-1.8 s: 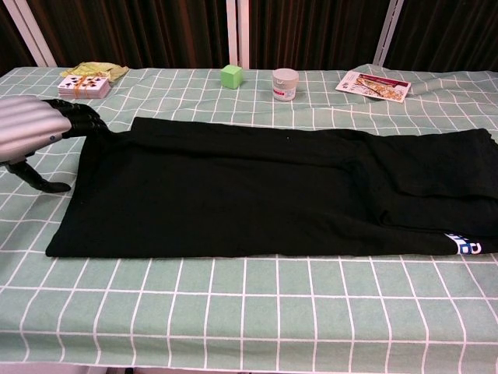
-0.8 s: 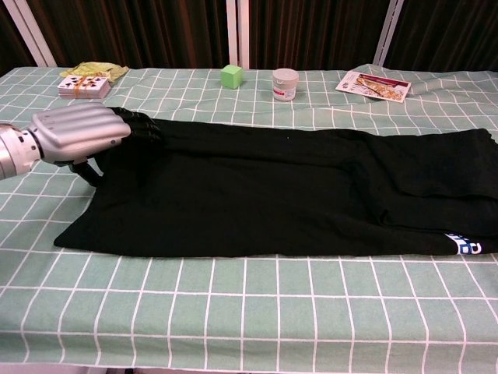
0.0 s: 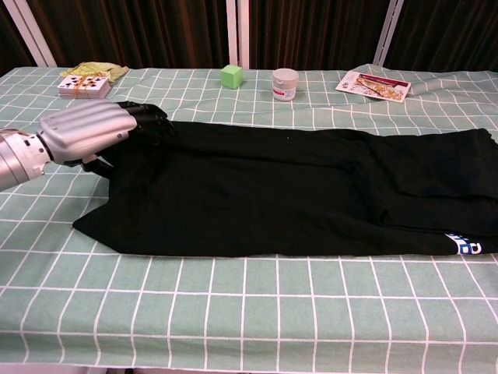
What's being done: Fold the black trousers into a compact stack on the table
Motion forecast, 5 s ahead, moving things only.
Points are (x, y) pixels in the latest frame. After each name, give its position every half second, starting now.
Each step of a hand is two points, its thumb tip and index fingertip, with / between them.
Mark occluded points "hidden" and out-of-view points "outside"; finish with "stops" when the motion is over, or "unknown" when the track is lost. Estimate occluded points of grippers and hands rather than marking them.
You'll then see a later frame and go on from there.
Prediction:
black trousers: (289, 190) (284, 190) (198, 181) (140, 182) (185, 178) (226, 180) (239, 180) (242, 180) (242, 179) (243, 178) (275, 185)
left robot hand: (128, 171)/(158, 143) (121, 164)/(141, 136) (0, 125)/(16, 110) outside (104, 93)/(122, 78) (238, 115)/(262, 98) (292, 130)/(314, 118) (302, 148)/(332, 115) (176, 134)/(208, 74) (73, 137)/(100, 71) (56, 149)/(82, 81)
right robot hand: outside outside outside outside outside outside outside outside (482, 139)/(416, 132) (348, 149)/(305, 147) (306, 170)/(274, 170)

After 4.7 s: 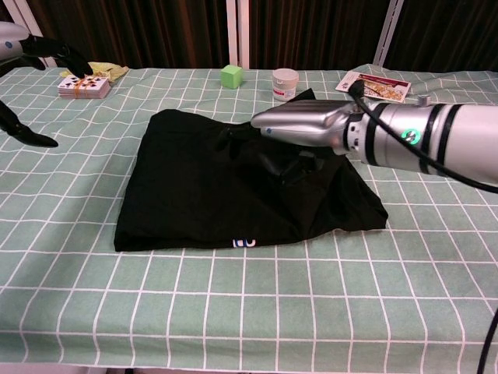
black trousers: (243, 178) (296, 189) (303, 192) (305, 192) (305, 192) (305, 192) (305, 192) (303, 191) (255, 185) (160, 167) (132, 167)
left robot hand: (58, 145)/(84, 77) (55, 151)/(81, 83) (70, 154)/(97, 88) (68, 169)/(97, 103) (87, 191)/(128, 138) (146, 212)/(184, 163) (194, 213)/(232, 161) (209, 210)/(243, 160) (151, 182)/(183, 138) (57, 113)/(81, 84) (85, 96)/(105, 81)
right robot hand: (259, 155)/(232, 157) (337, 180)/(302, 179) (388, 185)/(345, 173) (483, 182)/(441, 180) outside outside outside outside outside outside outside

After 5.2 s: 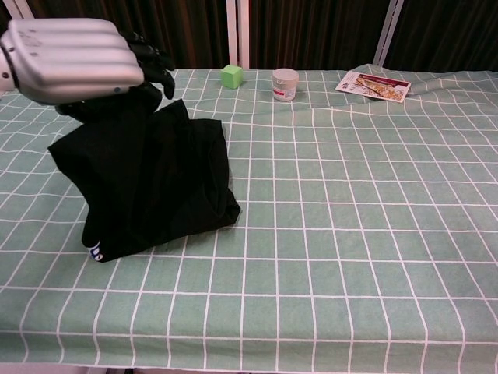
black trousers: (148, 173) (162, 170) (168, 173) (171, 174) (172, 173) (172, 182) (172, 178) stops
left robot hand: (136, 111)/(156, 99) (176, 134)/(198, 129) (193, 146)/(219, 141) (182, 137)/(204, 126) (150, 115)/(161, 94) (155, 144)/(158, 132) (147, 114)/(156, 100) (154, 136)/(160, 124) (182, 177)/(192, 155) (211, 212)/(226, 185) (216, 213)/(231, 191)

